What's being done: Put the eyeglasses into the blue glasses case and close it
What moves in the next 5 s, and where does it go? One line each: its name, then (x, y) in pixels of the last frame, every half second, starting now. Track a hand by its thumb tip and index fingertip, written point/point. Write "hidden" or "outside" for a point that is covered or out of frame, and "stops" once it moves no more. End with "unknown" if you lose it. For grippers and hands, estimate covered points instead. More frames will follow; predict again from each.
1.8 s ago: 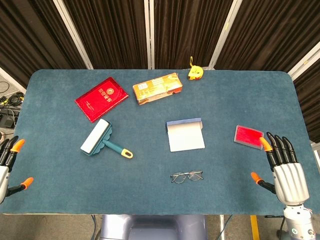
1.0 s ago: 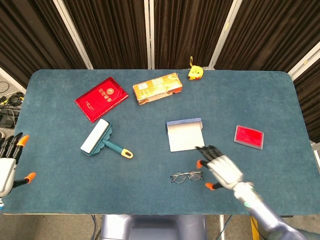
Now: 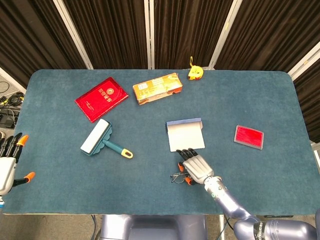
thin-framed eyeglasses: (187, 176) (187, 176) (187, 176) (187, 174) (186, 163) (192, 142) (193, 129) (188, 129) (186, 131) stops
right robot hand: (186, 179)/(182, 170) (189, 179)/(185, 173) (189, 178)/(188, 175) (189, 176)/(187, 172) (186, 164)/(185, 160) (192, 144)/(192, 140) (193, 131)/(193, 128) (188, 131)/(187, 123) (186, 133)/(182, 115) (184, 140)/(178, 109) (180, 136)/(174, 106)

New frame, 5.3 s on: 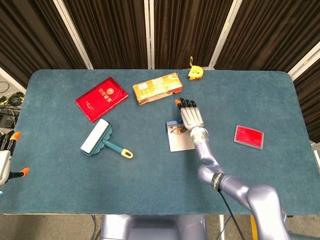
left robot hand: (29, 169)/(20, 132) (28, 169)/(19, 132) (28, 169)/(19, 133) (29, 169)/(20, 133) (31, 170)/(23, 133) (33, 171)/(26, 134) stops
right robot hand: (181, 131)/(176, 101) (178, 134)/(171, 104) (185, 134)/(179, 104) (189, 129)/(184, 99) (189, 134)/(182, 104) (192, 147)/(181, 120) (192, 152)/(180, 127) (190, 151)/(179, 127) (190, 151)/(179, 127) (190, 151)/(180, 130) (190, 150)/(181, 132)

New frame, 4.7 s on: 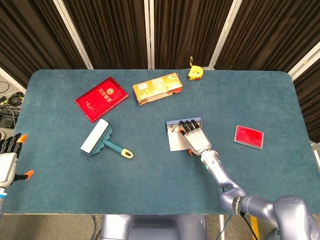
thin-framed eyeglasses: (185, 127) (185, 127) (184, 125) (183, 123) (183, 124) (183, 137) (183, 152) hidden hidden hidden hidden
blue glasses case: (185, 134) (185, 134) (184, 130) (183, 126) (183, 126) (183, 138) (184, 152) (184, 157) stops
right robot hand: (190, 151)/(181, 131) (190, 150)/(182, 133) (188, 145)/(183, 132) (187, 140)/(183, 130) (187, 137)/(183, 129) (190, 144)/(186, 138) (190, 155)/(187, 148) (187, 159)/(183, 151) (186, 161)/(176, 149) (187, 163)/(168, 141) (193, 167)/(171, 144)

